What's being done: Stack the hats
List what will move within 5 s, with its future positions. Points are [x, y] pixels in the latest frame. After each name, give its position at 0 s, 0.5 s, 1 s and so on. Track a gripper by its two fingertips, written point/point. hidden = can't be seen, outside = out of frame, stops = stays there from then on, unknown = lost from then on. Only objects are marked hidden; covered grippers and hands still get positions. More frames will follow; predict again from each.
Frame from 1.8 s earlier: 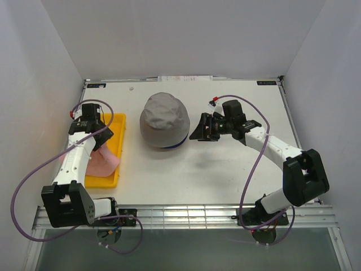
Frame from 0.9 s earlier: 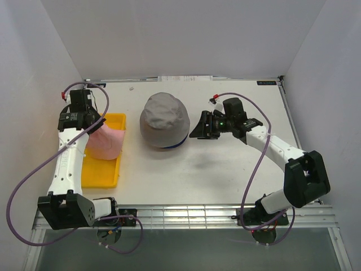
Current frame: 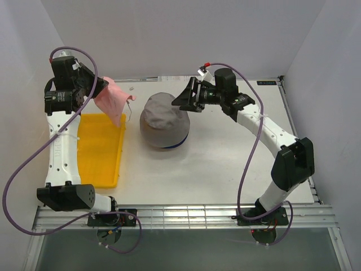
pink bucket hat: [113, 100] [128, 87] [139, 87] [146, 93] [152, 95] [153, 98] [157, 101] [159, 106] [159, 109] stops
robot's left gripper: [107, 82]/[107, 82] [116, 64]/[116, 64] [137, 63]/[137, 63] [144, 74]/[144, 74] [152, 76]/[152, 76] [153, 81]/[153, 81] [155, 87]/[155, 87] [156, 102]/[156, 102] [147, 104]/[155, 100] [129, 123]/[137, 115] [136, 123]/[141, 115]
robot's right gripper: [172, 103]/[179, 108] [166, 93]/[173, 99] [165, 93]/[172, 100] [165, 92]/[171, 100] [164, 91]/[169, 100] [167, 98]/[167, 99] [175, 101]/[175, 101] [180, 111]/[180, 111] [181, 112]/[181, 112] stops

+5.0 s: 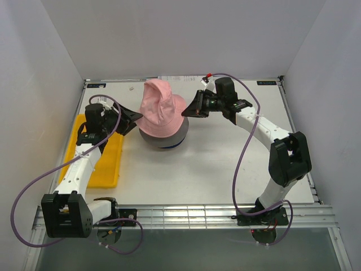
pink bucket hat: [161, 110] [162, 111] [164, 113] [164, 118] [164, 119] stops
robot's left gripper: [137, 123]/[141, 115] [139, 119]/[139, 119] [140, 122]/[140, 122] [142, 128]/[142, 128] [142, 128]/[142, 128] [141, 128]/[141, 128] [138, 123]/[138, 123] [138, 120]/[138, 120] [139, 120]/[139, 120] [139, 120]/[139, 120] [140, 122]/[140, 122]
robot's right gripper: [182, 114]/[182, 114] [185, 119]/[185, 119] [187, 121]/[187, 121] [188, 125]/[188, 125] [186, 128]/[186, 128] [187, 129]/[188, 129] [193, 115]/[198, 118] [189, 105]/[195, 109] [183, 106]/[189, 110] [186, 114]/[186, 114] [186, 117]/[186, 117]

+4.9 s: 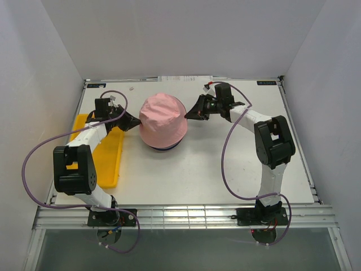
robot's left gripper: [140, 122]/[140, 122] [141, 126]/[141, 126] [140, 129]/[140, 128] [133, 121]/[137, 116] [133, 108]/[137, 103] [137, 110]/[141, 104] [140, 112]/[143, 107] [142, 113]/[142, 113] [141, 115]/[141, 114] [134, 105]/[139, 100] [128, 104]/[134, 101]
robot's right gripper: [186, 117]/[186, 117] [189, 121]/[189, 121] [194, 126]/[195, 127] [193, 116]/[196, 118] [188, 118]/[193, 122] [183, 119]/[188, 123] [184, 120]/[185, 121] [183, 120]/[183, 120] [184, 120]/[186, 121] [185, 113]/[193, 117] [204, 114]/[216, 117]

